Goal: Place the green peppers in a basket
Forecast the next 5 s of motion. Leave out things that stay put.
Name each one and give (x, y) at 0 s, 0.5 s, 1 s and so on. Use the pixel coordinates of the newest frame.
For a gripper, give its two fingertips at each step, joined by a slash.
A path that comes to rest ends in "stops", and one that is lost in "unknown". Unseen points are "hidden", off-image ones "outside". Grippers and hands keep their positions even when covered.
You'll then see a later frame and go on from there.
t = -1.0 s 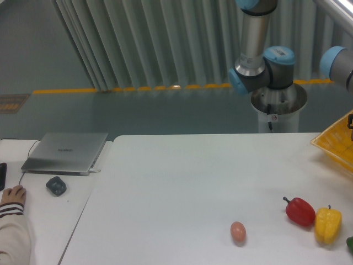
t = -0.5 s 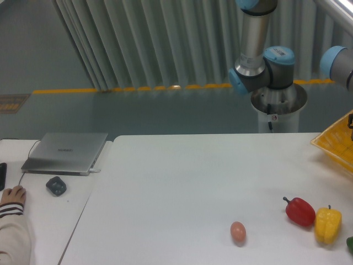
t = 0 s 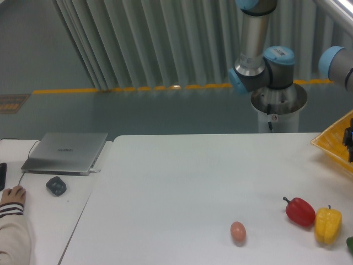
gripper: outside/(352, 160) outside/(348, 179) outside outside outside outside outside outside outside outside outside

